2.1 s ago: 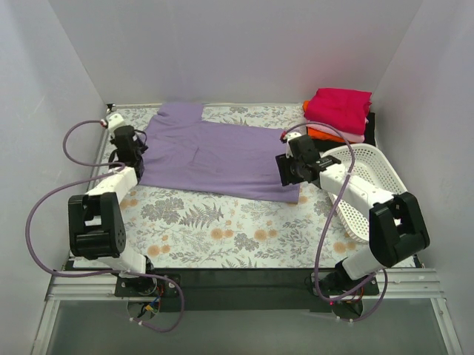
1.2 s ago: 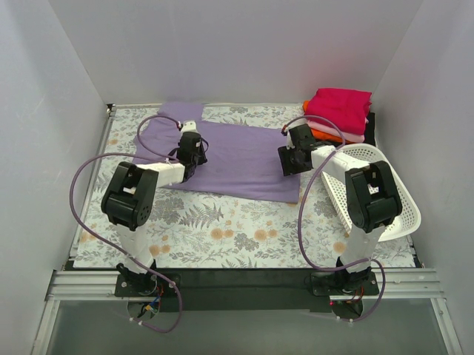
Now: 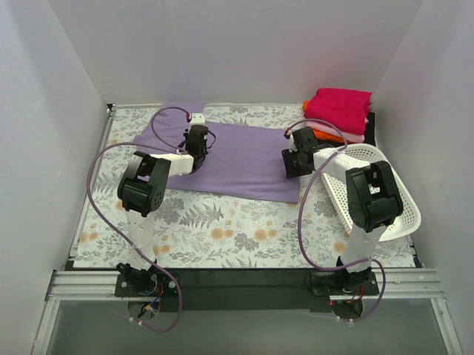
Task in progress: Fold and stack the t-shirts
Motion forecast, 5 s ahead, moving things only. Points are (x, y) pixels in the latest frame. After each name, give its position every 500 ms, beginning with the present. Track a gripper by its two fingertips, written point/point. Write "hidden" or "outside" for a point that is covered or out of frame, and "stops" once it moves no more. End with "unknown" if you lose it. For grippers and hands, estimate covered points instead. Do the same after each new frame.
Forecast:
robot's left gripper: (193, 145)/(199, 145) (193, 145)/(198, 145) (192, 146)/(198, 146) (193, 147)/(199, 147) (194, 146)/(196, 146) (192, 144)/(194, 144) (191, 141)/(194, 140) (188, 137)/(190, 136) stops
robot's right gripper: (288, 176)/(297, 174) (288, 176)/(297, 174) (288, 177)/(297, 176) (288, 178)/(297, 176) (291, 176)/(296, 176) (295, 174)/(298, 174) (294, 171)/(302, 170) (290, 175)/(296, 174) (292, 175)/(294, 174) (297, 170)/(299, 170) (297, 171)/(303, 170)

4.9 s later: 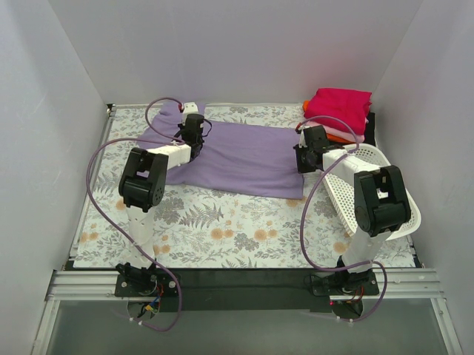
purple t-shirt: (216, 155) (217, 154) (218, 154) (217, 156) (210, 167) (207, 180) (207, 186) stops
robot's left gripper: (189, 135)/(191, 135) (179, 131)/(200, 126) (157, 156)/(175, 146) (157, 158)/(175, 148) (145, 174)/(164, 164) (142, 186)/(162, 175) (145, 130)/(167, 120) (161, 129)/(180, 122) (158, 110)/(177, 104) (164, 120)/(176, 116) (165, 119)/(169, 118)
robot's right gripper: (298, 170)/(301, 170) (287, 169)/(299, 166) (262, 179)/(274, 175) (258, 189)/(270, 184) (258, 200)/(269, 194) (256, 217)/(266, 211) (259, 214)/(272, 206) (256, 201)/(269, 195) (256, 202)/(269, 195) (257, 205)/(270, 198) (258, 204)/(271, 198)

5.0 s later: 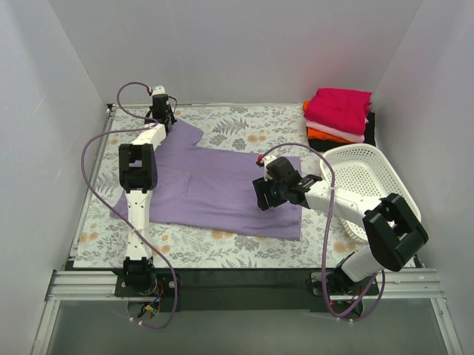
purple t-shirt: (207, 186) (207, 186) (207, 186) (207, 186) (207, 186) (207, 186) (206, 187) (205, 192) (205, 197) (207, 201) (210, 203)
robot's left gripper: (165, 119)/(168, 118) (161, 122)/(163, 121) (161, 122)/(163, 121) (157, 122)/(159, 122) (153, 122)/(155, 121) (154, 121)/(156, 121) (152, 109)/(154, 108) (150, 127)/(152, 126) (135, 138)/(137, 137) (121, 152)/(123, 150) (119, 166)/(121, 164)
robot's right gripper: (259, 204)/(272, 198) (267, 197)/(281, 192) (280, 160)/(295, 158) (288, 152)/(302, 151) (289, 157)/(300, 156) (294, 158)/(296, 158) (293, 161)/(295, 161) (290, 175)/(293, 174) (293, 189)/(295, 188) (293, 199)/(296, 198) (290, 204)/(293, 204)

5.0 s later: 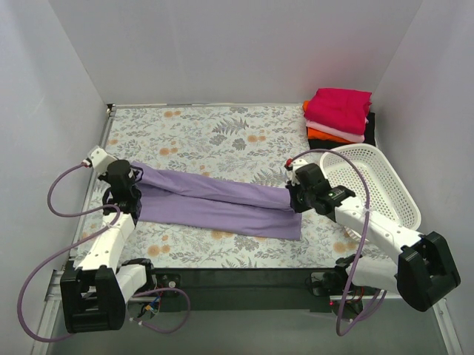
purple t-shirt: (210, 203) (210, 204) (210, 204) (210, 204) (210, 204) (213, 200) (221, 193) (225, 189) stops
robot's left gripper: (119, 167)/(121, 164) (117, 186)/(121, 180) (109, 174)/(125, 155) (134, 178)/(152, 164) (132, 173)/(150, 159) (138, 179)/(155, 166) (151, 178)/(168, 166) (142, 170)/(161, 156) (134, 178)/(151, 163) (137, 178)/(153, 162) (138, 179)/(154, 163)
robot's right gripper: (290, 204)/(293, 204) (292, 210)/(298, 208) (284, 198)/(298, 194) (267, 198)/(278, 194) (236, 189)/(245, 184) (240, 196)/(250, 192) (253, 175)/(263, 172) (228, 170)/(238, 164) (190, 182)/(197, 175) (177, 180)/(183, 173) (175, 181)/(180, 174)

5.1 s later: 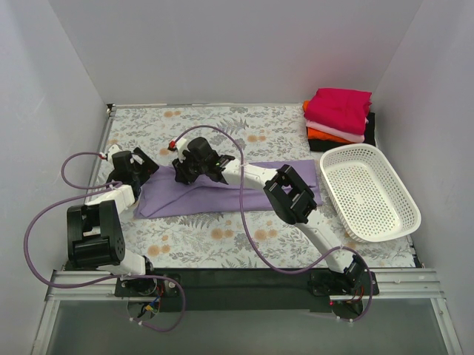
purple t-shirt: (225, 189) (225, 189) (224, 190) (224, 190) (224, 189) (225, 188) (225, 187) (221, 188) (218, 189) (221, 198) (221, 197)
robot's left gripper: (138, 179)/(154, 163) (138, 179)/(154, 163) (138, 179)/(154, 163) (138, 181)/(154, 165) (140, 184)/(156, 168) (158, 175)/(175, 162) (141, 177)/(160, 163) (164, 179)/(183, 167) (171, 164)/(188, 153) (182, 143)/(200, 135) (192, 132)/(212, 126)
robot's right gripper: (176, 180)/(179, 175) (181, 187)/(182, 186) (184, 196)/(185, 194) (193, 204)/(195, 202) (211, 185)/(219, 176) (263, 181)/(273, 176) (265, 183)/(276, 178) (265, 184)/(276, 179) (256, 199)/(266, 195) (236, 222)/(245, 216) (239, 204)/(250, 197)

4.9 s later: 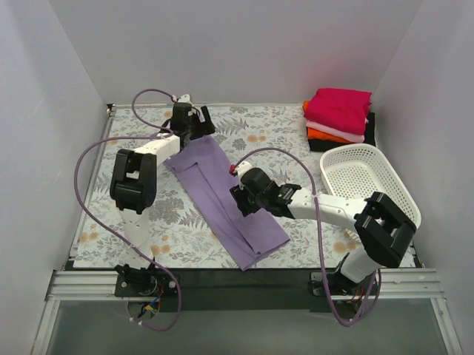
purple t-shirt: (221, 197) (221, 195) (223, 191) (228, 183) (230, 180) stops
robot's left gripper: (194, 133)/(214, 127) (176, 156)/(197, 148) (182, 152)/(202, 145) (206, 136)/(226, 131) (213, 133)/(233, 129) (206, 108)/(231, 105) (186, 195)/(208, 187) (195, 234)/(215, 226) (205, 255)/(224, 246) (209, 256)/(222, 250) (207, 257)/(217, 252)
robot's right gripper: (239, 206)/(249, 199) (239, 198)/(248, 191) (240, 199)/(250, 193) (246, 205)/(256, 200) (249, 205)/(259, 201) (259, 193)/(273, 186) (265, 219)/(277, 213) (261, 244)/(273, 238) (257, 246)/(269, 241) (257, 248)/(269, 243) (254, 249)/(265, 244)

